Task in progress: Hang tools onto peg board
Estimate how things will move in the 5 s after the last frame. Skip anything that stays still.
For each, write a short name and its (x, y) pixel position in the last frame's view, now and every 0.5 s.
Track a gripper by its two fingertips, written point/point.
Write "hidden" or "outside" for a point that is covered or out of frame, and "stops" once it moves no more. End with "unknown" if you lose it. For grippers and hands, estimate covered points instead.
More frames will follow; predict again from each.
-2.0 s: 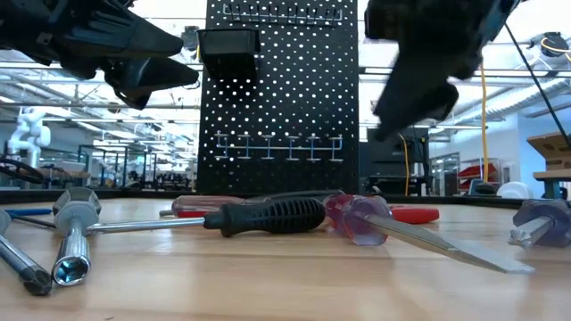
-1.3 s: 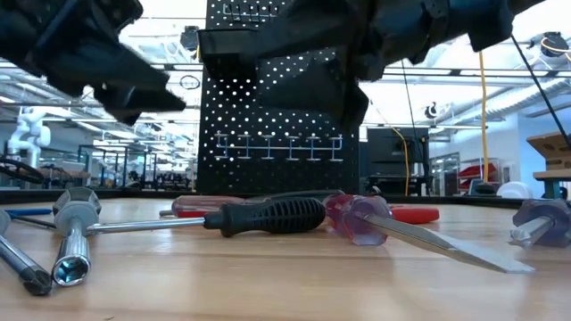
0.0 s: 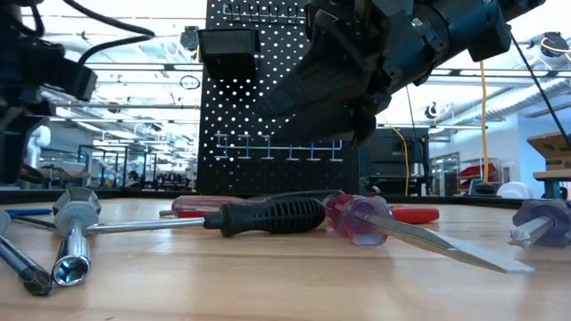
blue T-handle hex key: (20, 217) (20, 216) (21, 215) (28, 212) (37, 220) (38, 220) (40, 219) (36, 218) (61, 216) (85, 215) (105, 214)
black-tipped Phillips screwdriver: (13, 254) (12, 254) (12, 254) (5, 273) stops
robot's left gripper: (16, 181)/outside (12, 216)/outside (18, 219)/(8, 223) (87, 174)/(85, 174) (86, 171)/(86, 171) (87, 190)/(88, 193) (66, 222)/(64, 230) (67, 220)/(66, 223) (90, 209)/(90, 211) (144, 173)/(145, 174) (160, 129)/(160, 129)
robot's right gripper: (261, 118)/(272, 142) (263, 120)/(274, 143) (263, 121)/(274, 144) (259, 122)/(271, 143) (255, 115)/(267, 137) (256, 114)/(267, 137) (256, 115)/(268, 138) (256, 115)/(268, 138) (257, 111)/(269, 134) (258, 113)/(270, 136) (240, 73)/(253, 106)

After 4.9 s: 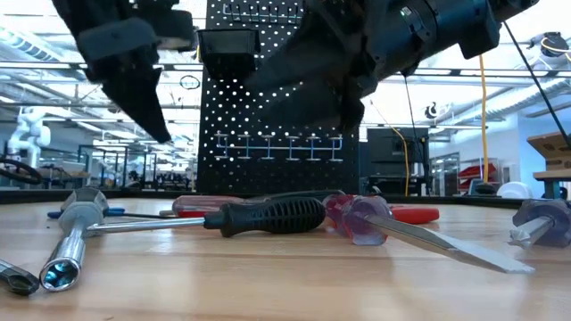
robot's left gripper: (166, 140)/(167, 140) (136, 67)/(136, 67) (142, 36)/(142, 35) (129, 24)/(128, 23) (140, 54)/(131, 42) (131, 52)/(122, 41) (131, 66)/(121, 54) (131, 56)/(120, 43) (135, 53)/(125, 42) stops
robot's right gripper: (247, 90)/(259, 119) (228, 38)/(240, 76) (165, 21)/(184, 63) (149, 122)/(175, 138) (149, 95)/(175, 116) (113, 74)/(143, 96) (111, 154)/(142, 160) (159, 152)/(182, 156) (117, 148)/(147, 156) (117, 219)/(145, 215) (157, 243)/(158, 243)

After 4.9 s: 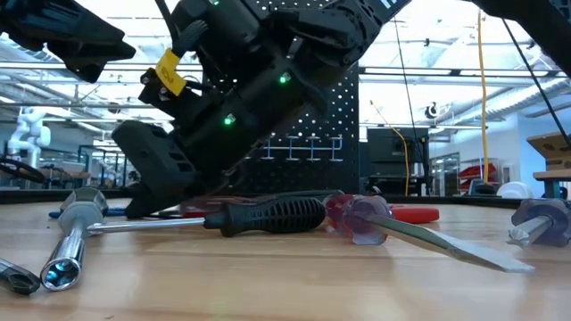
blue T-handle hex key: (107, 214) (112, 213) (114, 154) hidden hidden hidden hidden hidden hidden hidden hidden
translucent red-handled screwdriver: (211, 208) (223, 208) stops
robot's left gripper: (133, 52)/(122, 40) (130, 50)/(118, 37) (129, 15)/outside outside outside outside outside outside outside outside outside
robot's right gripper: (154, 242)/(157, 240) (144, 211)/(145, 211) (139, 155)/(139, 155) (206, 64)/(206, 64) outside outside outside outside outside outside outside

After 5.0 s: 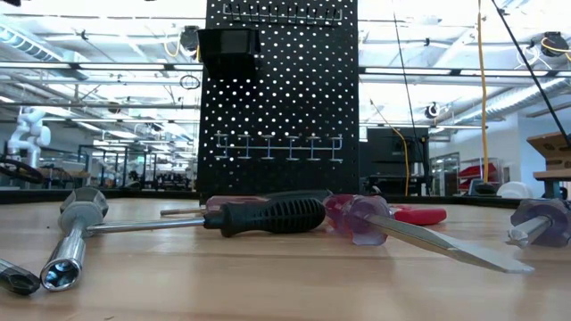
robot's right gripper: outside outside (445, 27)/(446, 27) (438, 29)/(438, 29) (421, 35)/(421, 35) (410, 41)/(410, 41) (395, 53)/(395, 53) stops

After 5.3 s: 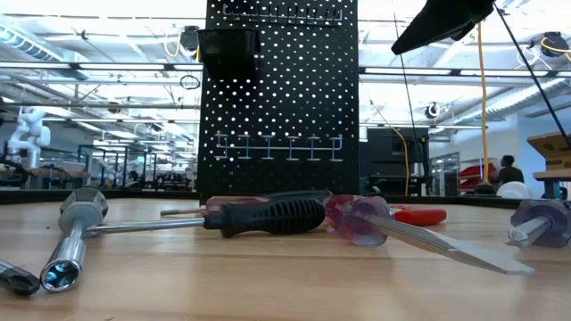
robot's right gripper: (394, 52)/(394, 52) (394, 52)/(394, 52) (394, 53)/(394, 53) outside outside outside outside outside outside outside outside

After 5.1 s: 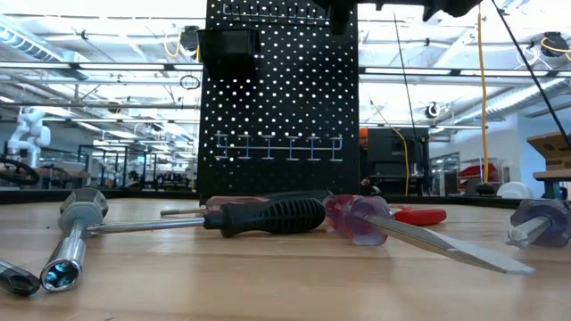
robot's right gripper: outside outside outside outside outside outside outside outside (328, 7)/(330, 18) (344, 32)/(347, 40) (345, 39)/(348, 46)

